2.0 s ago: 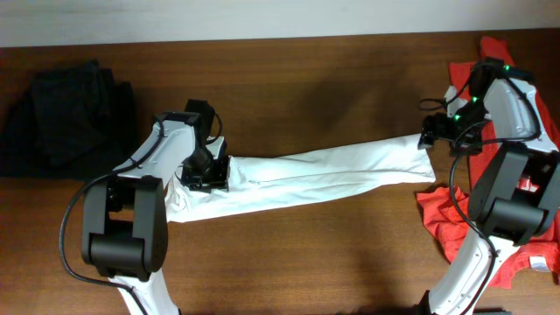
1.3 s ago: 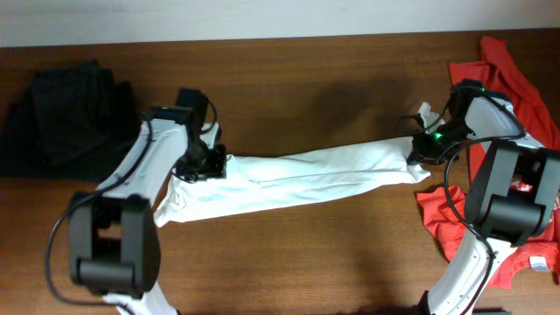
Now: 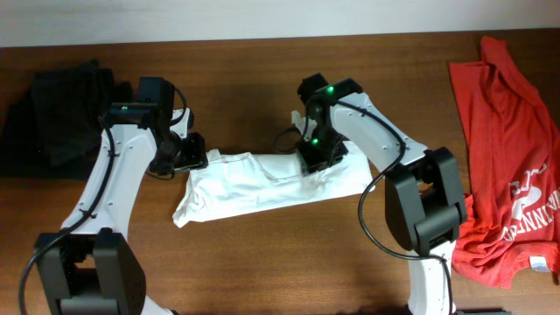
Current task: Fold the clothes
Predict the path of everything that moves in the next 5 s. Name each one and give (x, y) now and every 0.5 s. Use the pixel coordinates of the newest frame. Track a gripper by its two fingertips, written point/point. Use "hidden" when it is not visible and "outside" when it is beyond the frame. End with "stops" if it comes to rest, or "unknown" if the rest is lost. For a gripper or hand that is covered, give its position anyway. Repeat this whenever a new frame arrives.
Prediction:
white garment: (273, 181) (273, 181) (273, 181) (243, 177) (231, 173) (267, 180) (267, 176) (267, 176) (269, 177) (276, 184) (276, 184)
robot's left gripper: (184, 166)/(206, 162) (181, 167)/(209, 162) (188, 183)/(217, 180) (185, 190)/(185, 190) (200, 150)/(201, 150) (273, 167)/(279, 169) (227, 128)/(248, 128) (213, 145)/(233, 142) (224, 168)/(242, 165) stops
robot's right gripper: (302, 175)/(318, 169) (305, 175)/(324, 169) (338, 167)/(359, 165) (359, 163)/(382, 161) (368, 161)/(391, 160) (368, 162)/(392, 161) (352, 161)/(378, 161) (292, 144)/(309, 140) (303, 149)/(303, 149) (339, 171)/(349, 168) (298, 145)/(313, 144)

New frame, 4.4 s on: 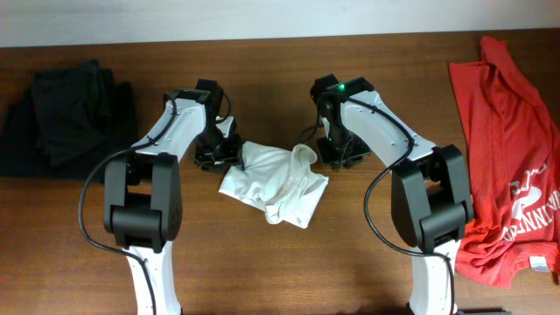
white garment: (276, 184) (276, 184) (276, 184) (276, 184) (276, 184) (276, 184) (286, 189) (297, 194) stops
robot's left gripper: (225, 170)/(243, 167) (225, 170)/(243, 167) (225, 170)/(243, 167) (225, 170)/(244, 167) (225, 171)/(243, 168) (225, 172)/(243, 168) (225, 172)/(243, 168) (224, 173)/(243, 170) (229, 160)/(247, 158) (274, 146)/(293, 151) (265, 162)/(285, 168)
robot's right gripper: (337, 169)/(346, 167) (304, 142)/(319, 140) (287, 157)/(302, 157) (323, 178)/(325, 178) (324, 180)/(337, 180) (310, 172)/(329, 174) (302, 167)/(313, 168) (345, 196)/(349, 196) (351, 161)/(367, 163) (331, 175)/(350, 177) (319, 214)/(335, 216)

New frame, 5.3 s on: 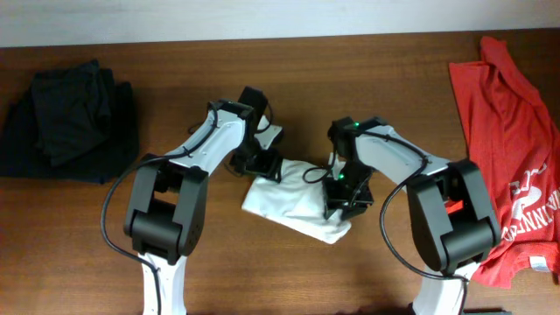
white garment: (297, 199) (302, 199) (306, 199) (311, 199) (341, 178) (343, 179) (330, 171) (224, 105) (117, 82) (78, 101) (64, 109)
robot's left gripper: (258, 176)/(279, 180) (247, 195)/(267, 196) (256, 147)/(276, 149) (251, 197)/(271, 197) (262, 163)/(284, 163) (300, 144)/(320, 146) (339, 168)/(339, 168) (228, 92)/(229, 92) (97, 65)/(97, 65) (44, 95)/(48, 93) (8, 115)/(44, 92)
robot's right gripper: (328, 216)/(344, 218) (352, 178)/(368, 179) (347, 173)/(363, 175) (352, 204)/(369, 206) (382, 150)/(408, 151) (392, 137)/(422, 138) (395, 140)/(426, 140) (429, 139)/(459, 144) stops

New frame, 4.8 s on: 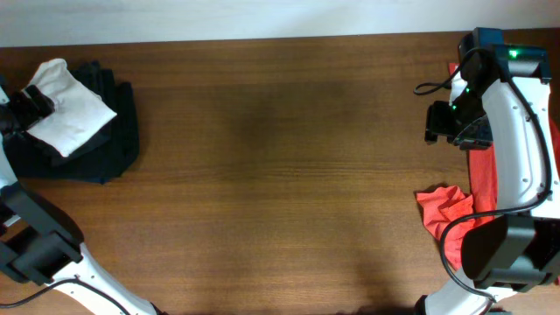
robot's left gripper: (16, 124)/(51, 101) (46, 79)/(85, 62) (163, 136)/(205, 129) (151, 162)/(196, 157) (133, 203)/(185, 204) (137, 228)/(188, 228) (139, 235)/(189, 235) (139, 235)/(189, 235) (139, 235)/(189, 235) (139, 235)/(189, 235) (144, 232)/(191, 231)
robot's right gripper: (429, 143)/(459, 148) (421, 141)/(464, 148) (399, 158)/(443, 166) (402, 175)/(448, 178) (411, 213)/(463, 209) (411, 213)/(463, 209) (403, 208)/(455, 198) (393, 187)/(441, 179) (388, 194)/(434, 186) stops

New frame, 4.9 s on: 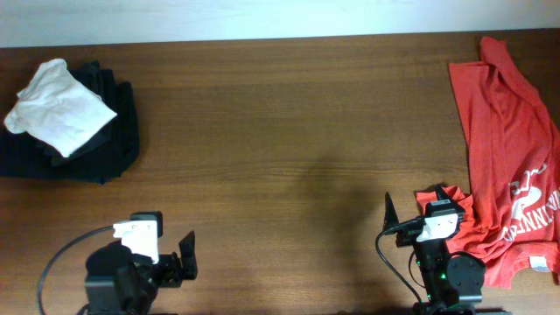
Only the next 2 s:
robot's left gripper: (143, 236)/(191, 235) (143, 199)/(191, 200) stops

